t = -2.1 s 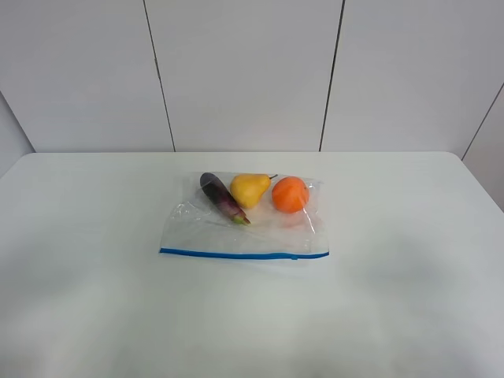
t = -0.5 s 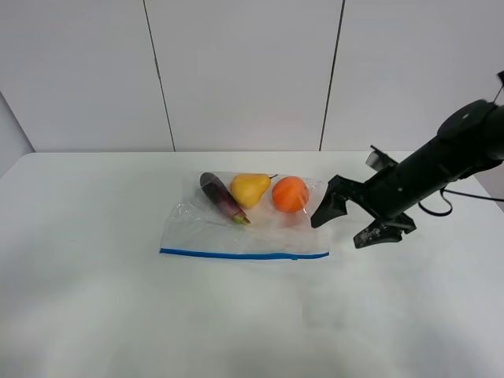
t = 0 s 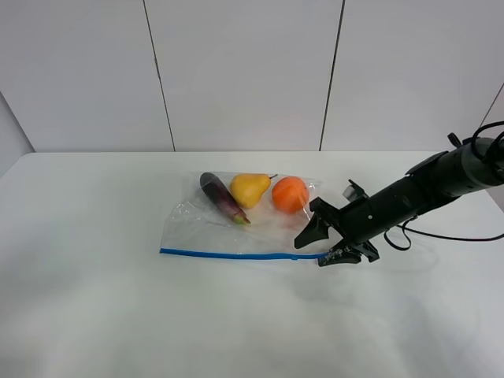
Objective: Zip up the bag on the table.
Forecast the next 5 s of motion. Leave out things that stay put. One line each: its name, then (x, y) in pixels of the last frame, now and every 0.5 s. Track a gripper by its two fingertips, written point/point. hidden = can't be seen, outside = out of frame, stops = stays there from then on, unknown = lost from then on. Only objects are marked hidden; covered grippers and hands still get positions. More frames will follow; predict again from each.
clear zip bag with produce: (246, 216) (246, 216) (246, 216) (245, 209) (244, 192) (243, 179) stops
left gripper: outside outside outside outside outside outside outside outside (118, 144)/(94, 106) (215, 191)/(207, 145) (241, 195)/(239, 161)
right gripper: (296, 247)/(319, 265) (303, 254)/(313, 261) (306, 256)/(311, 261) (303, 243)/(306, 247) (294, 212)/(297, 217) (287, 188)/(289, 192) stops

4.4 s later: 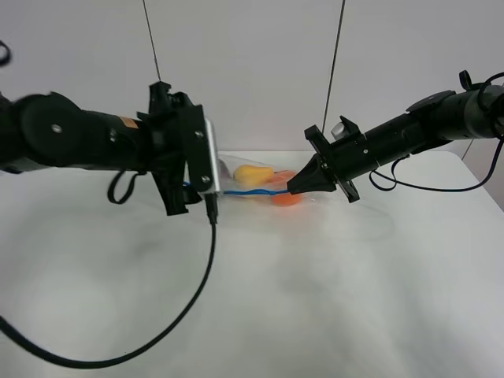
left gripper: (209, 190)/(200, 142) (236, 194)/(233, 158) (263, 198)/(265, 174) (271, 198)/(275, 182) (266, 195)/(269, 183) (262, 191)/(263, 185) (225, 179)/(226, 175) (181, 160)/(182, 156) (154, 152)/(154, 148) (145, 157)/(136, 151) (126, 167)/(98, 158)

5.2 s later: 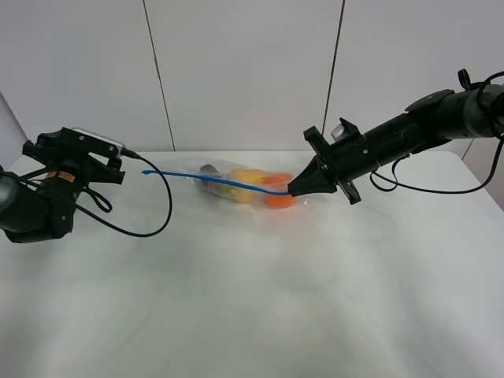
clear zip bag with produce: (235, 183) (235, 183) (235, 183) (235, 183) (235, 183) (235, 183) (235, 183) (235, 183) (234, 185) (233, 197) (231, 209)
left gripper: (120, 171)/(85, 161) (116, 171)/(84, 164) (113, 172)/(83, 168) (101, 178)/(54, 176) (108, 197)/(58, 196) (87, 205)/(28, 205) outside outside outside outside outside
right gripper: (288, 191)/(291, 196) (287, 190)/(291, 195) (287, 189)/(290, 194) (287, 189)/(290, 194) (287, 189)/(290, 194) (287, 189)/(290, 194) (287, 189)/(290, 194) (287, 190)/(290, 194) (291, 188)/(297, 193) (316, 178)/(339, 181) (341, 169)/(380, 169)

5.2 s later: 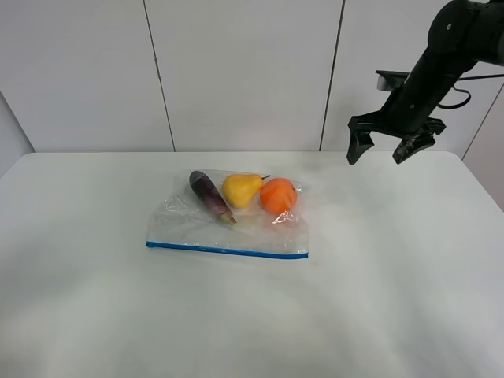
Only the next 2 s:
right gripper: (350, 165)/(397, 164) (392, 213)/(450, 213) (434, 262)/(502, 262) (466, 324)/(502, 332) outside

